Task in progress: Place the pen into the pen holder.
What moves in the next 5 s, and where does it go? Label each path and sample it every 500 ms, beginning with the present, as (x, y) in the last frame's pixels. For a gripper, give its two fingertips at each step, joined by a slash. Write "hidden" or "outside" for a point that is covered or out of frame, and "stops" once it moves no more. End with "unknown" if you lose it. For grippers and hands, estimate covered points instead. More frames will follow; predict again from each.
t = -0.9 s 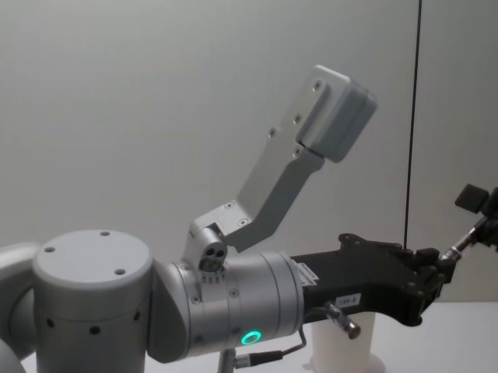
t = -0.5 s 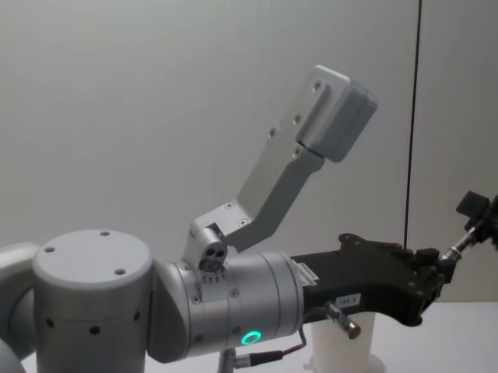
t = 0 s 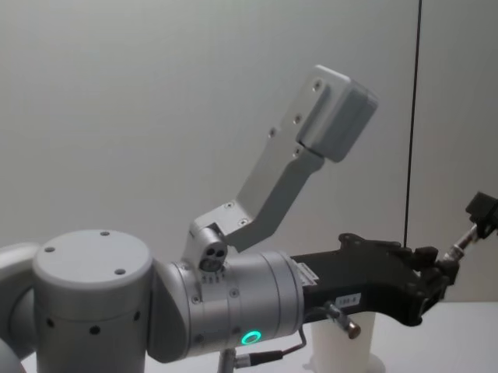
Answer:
black and silver pen: (461, 246) (462, 236) (463, 226) (454, 209) (440, 192) (409, 200) (387, 214) (370, 230) (353, 263) (333, 305) (333, 305)
left gripper: (454, 267)/(432, 254) (466, 276)/(422, 248) (479, 285)/(412, 242) (484, 288)/(409, 240) stops
right gripper: (475, 217)/(471, 203) (476, 206)/(471, 193) (476, 195)/(471, 183) (468, 176)/(462, 166) (447, 161)/(440, 154) (413, 167)/(409, 163) (385, 182)/(382, 179) (365, 199)/(363, 196) (351, 209)/(361, 207) (339, 214)/(368, 214) (338, 215)/(371, 214)

